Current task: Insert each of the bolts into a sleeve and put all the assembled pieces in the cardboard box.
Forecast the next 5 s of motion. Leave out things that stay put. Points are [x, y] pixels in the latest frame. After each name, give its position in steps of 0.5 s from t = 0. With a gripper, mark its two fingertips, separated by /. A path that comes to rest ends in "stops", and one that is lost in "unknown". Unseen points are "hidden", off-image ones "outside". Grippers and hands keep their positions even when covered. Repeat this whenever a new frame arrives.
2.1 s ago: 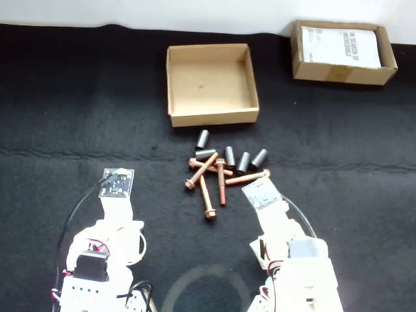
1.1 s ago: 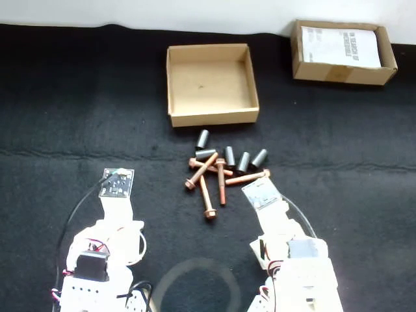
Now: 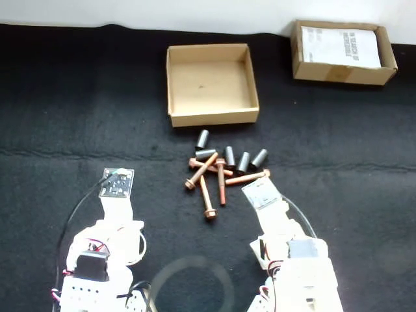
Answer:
left gripper: [118, 226]/[125, 227] [118, 226]/[125, 227] [119, 226]/[126, 227] [113, 222]/[119, 222] [71, 196]/[78, 195] [35, 164]/[42, 163] [54, 151]/[61, 151] [119, 149]/[126, 150] [133, 158]/[140, 159] stops
right gripper: [269, 232]/[276, 229] [269, 232]/[276, 229] [268, 231]/[274, 228] [264, 224]/[271, 222] [260, 195]/[269, 192] [276, 148]/[294, 147] [299, 116]/[319, 118] [299, 122]/[320, 125] [253, 141]/[274, 140] [250, 151]/[270, 151] [255, 159]/[273, 159]

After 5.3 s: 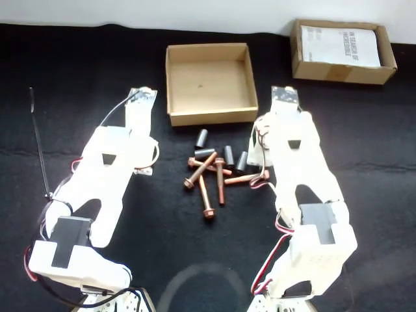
black metal sleeve: hidden [259, 158] [257, 161] hidden hidden hidden [404, 233] hidden hidden hidden hidden
left gripper: [135, 161]/[141, 162] [135, 161]/[141, 162] [135, 161]/[141, 162] [135, 161]/[141, 162] [137, 162]/[144, 163] [134, 171]/[143, 176] [169, 156]/[181, 167] [207, 151]/[222, 170] [224, 155]/[235, 176] [235, 160]/[243, 182] [247, 165]/[250, 188]
right gripper: [257, 163]/[275, 163] [249, 162]/[268, 161] [250, 164]/[265, 164] [260, 157]/[272, 157] [288, 139]/[300, 139] [362, 165]/[373, 171] [393, 214]/[404, 226] outside outside outside outside

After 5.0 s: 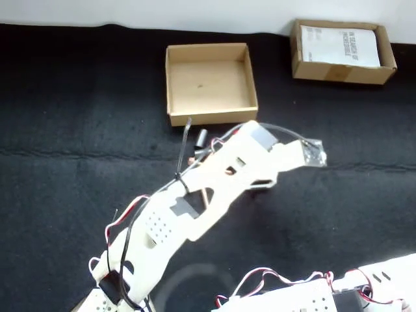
black metal sleeve: hidden hidden hidden hidden [382, 192] [339, 176] [284, 152] [270, 137] [270, 136] hidden hidden
copper bolt: hidden hidden hidden hidden hidden hidden [107, 97] [135, 162] [188, 109] [223, 109] [258, 110]
left gripper: [247, 165]/[250, 188] [248, 167]/[251, 188] [253, 174]/[255, 187] [233, 146]/[236, 152] [194, 91]/[201, 97] [146, 72]/[158, 77] [99, 82]/[118, 86] [123, 143]/[136, 144] [172, 94]/[190, 96] [214, 93]/[232, 99] [257, 92]/[274, 102]
right gripper: outside outside outside outside [373, 186]/[387, 196] [330, 171]/[346, 178] [274, 148]/[291, 154] [260, 133]/[279, 137] [260, 132]/[280, 136] [252, 138]/[270, 141] [244, 144]/[261, 146]

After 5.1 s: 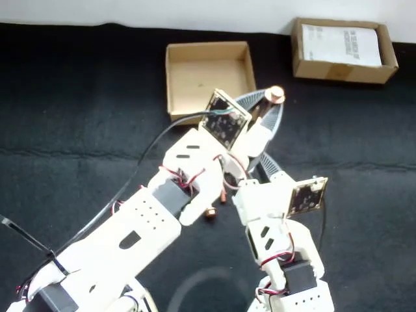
black metal sleeve: hidden hidden hidden hidden hidden [250, 149] [250, 149] [250, 149] [253, 116] [257, 83] hidden
copper bolt: [265, 111] [259, 112] [255, 126] [254, 133] [252, 141] [250, 148] [250, 148] [250, 148] [253, 116] [257, 84] hidden
left gripper: [265, 92]/[282, 102] [259, 91]/[276, 103] [255, 107]/[270, 118] [239, 116]/[255, 127] [223, 125]/[240, 136] [206, 134]/[225, 146] [154, 145]/[167, 151] [102, 156]/[109, 156] [101, 168]/[108, 168] [101, 179]/[107, 179] [101, 181]/[107, 181]
right gripper: [242, 145]/[259, 148] [242, 144]/[259, 148] [241, 146]/[258, 149] [240, 145]/[258, 148] [239, 144]/[258, 146] [239, 144]/[259, 145] [239, 144]/[258, 145] [239, 144]/[257, 145] [245, 114]/[261, 115] [252, 83]/[265, 84] [244, 81]/[259, 81]

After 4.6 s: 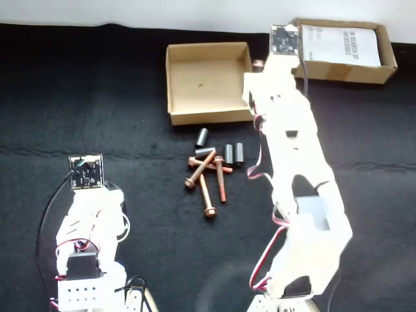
black metal sleeve: [258, 76] hidden hidden hidden hidden [225, 96] stops
copper bolt: [258, 77] hidden hidden hidden hidden [226, 99] stops
left gripper: [101, 181]/[107, 181] [101, 181]/[107, 181] [101, 181]/[107, 181] [101, 181]/[107, 181] [101, 181]/[107, 181] [101, 181]/[107, 181] [101, 181]/[107, 181] [101, 181]/[107, 181] [100, 185]/[107, 185] [99, 195]/[105, 195] [88, 191]/[95, 190]
right gripper: [253, 77]/[266, 78] [242, 82]/[257, 82] [231, 88]/[248, 86] [223, 100]/[241, 98] [228, 137]/[246, 133] [231, 155]/[249, 152] [230, 158]/[248, 156] [236, 157]/[251, 155] [249, 152]/[260, 150] [264, 146]/[276, 145] [281, 155]/[294, 154]

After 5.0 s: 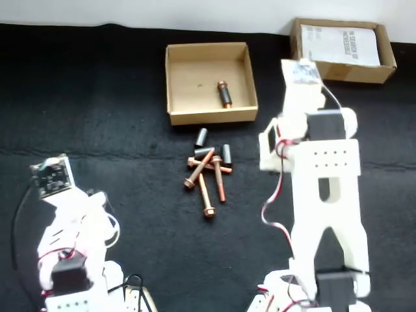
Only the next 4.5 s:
black metal sleeve: hidden hidden [285, 213] [287, 209] [289, 207] stops
black metal sleeve: [202, 138] [202, 138] [202, 138] [202, 138] [202, 138] hidden hidden [203, 128] stops
copper bolt: [200, 168] [200, 168] [200, 168] [200, 168] [200, 168] hidden [196, 151] [172, 145] stops
copper bolt: [210, 166] [210, 166] [210, 166] [210, 166] [210, 166] hidden [207, 162] [193, 150] stops
left gripper: [88, 191]/[95, 190] [86, 165]/[92, 165] [110, 161]/[119, 162] [145, 174]/[158, 178] [170, 181]/[183, 183] [185, 181]/[199, 182] [179, 165]/[188, 165] [144, 133]/[153, 131] [142, 148]/[154, 148] [144, 144]/[171, 133]
right gripper: [281, 155]/[294, 154] [281, 198]/[295, 197] [276, 214]/[293, 214] [275, 209]/[296, 213] [277, 206]/[298, 211] stops

